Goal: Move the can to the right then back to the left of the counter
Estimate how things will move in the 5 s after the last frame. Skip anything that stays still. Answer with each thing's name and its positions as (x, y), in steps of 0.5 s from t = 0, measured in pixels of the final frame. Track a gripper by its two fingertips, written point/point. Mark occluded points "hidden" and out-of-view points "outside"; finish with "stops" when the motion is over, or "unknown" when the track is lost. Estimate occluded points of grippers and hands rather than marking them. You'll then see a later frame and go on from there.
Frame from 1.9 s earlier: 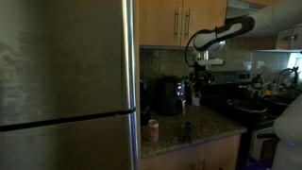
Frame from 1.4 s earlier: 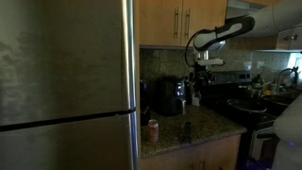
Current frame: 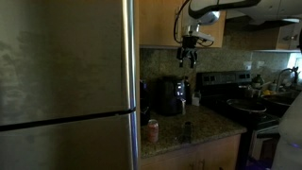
gripper: (191, 68)/(181, 67) (191, 73)/(183, 73) (194, 72)/(188, 72) (191, 97)/(184, 99) (189, 109)/(180, 112) (190, 111)/(181, 115) (178, 118)/(167, 121) (176, 120)/(165, 123) (164, 111)/(153, 113) (149, 106)/(138, 107) (153, 110)/(142, 113)

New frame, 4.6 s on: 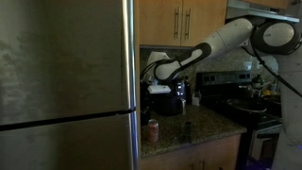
gripper: (149, 106)/(138, 107) (154, 111)/(143, 114) (157, 112)/(146, 115) (160, 115)/(148, 118) (159, 123)/(148, 126) (159, 129)/(149, 132) (156, 131)/(152, 132) (160, 127)/(152, 131) (157, 124)/(147, 128) (155, 124)/(146, 128) (152, 124)/(145, 128)

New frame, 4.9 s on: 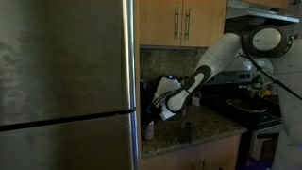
pink soda can: (149, 128) (150, 124) (151, 119) (152, 113) (166, 93) (195, 100) (211, 102) (218, 102) (220, 106) (221, 108) (223, 111)
gripper: (153, 123)/(145, 128) (150, 125)/(145, 128) (149, 122)/(146, 124) (153, 112)/(150, 114) (168, 93)/(164, 94) (197, 99)/(192, 100) (218, 101)/(212, 101) (221, 101)/(216, 101) (220, 106)/(215, 105) (224, 108)/(219, 107) (227, 111)/(222, 110)

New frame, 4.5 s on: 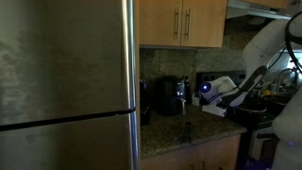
pink soda can: (220, 108) (222, 111) (225, 114) (226, 116) stops
gripper: (224, 108)/(219, 107) (227, 111)/(222, 110) (228, 113)/(223, 112) (228, 115)/(224, 113) (230, 114)/(221, 111) (229, 114)/(218, 110) (228, 110)/(217, 106) (229, 108)/(217, 104) (227, 108)/(218, 102) (226, 107)/(218, 101) (226, 106)/(223, 99)

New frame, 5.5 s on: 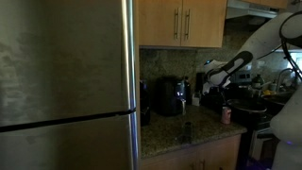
gripper: (225, 106)/(224, 99) (224, 107)/(227, 103) (225, 106)/(229, 102) (223, 107)/(229, 104) (225, 109)/(230, 106) (225, 109)/(230, 106) (225, 112)/(231, 109) (225, 115)/(231, 112) stops

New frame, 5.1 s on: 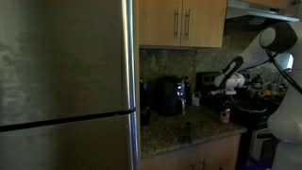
pink soda can: (225, 115) (224, 112) (222, 107) (219, 102) (204, 96) (203, 98) (190, 100) (184, 103) (177, 107) (169, 112) (164, 121)
gripper: (225, 115)/(229, 113) (224, 114)/(228, 111) (223, 103)/(224, 101) (221, 102)/(222, 100) (207, 96)/(205, 93) (209, 99)/(205, 96) (197, 101)/(191, 98) (190, 101)/(184, 98) (182, 110)/(174, 107) (174, 113)/(167, 109) (170, 120)/(163, 117)

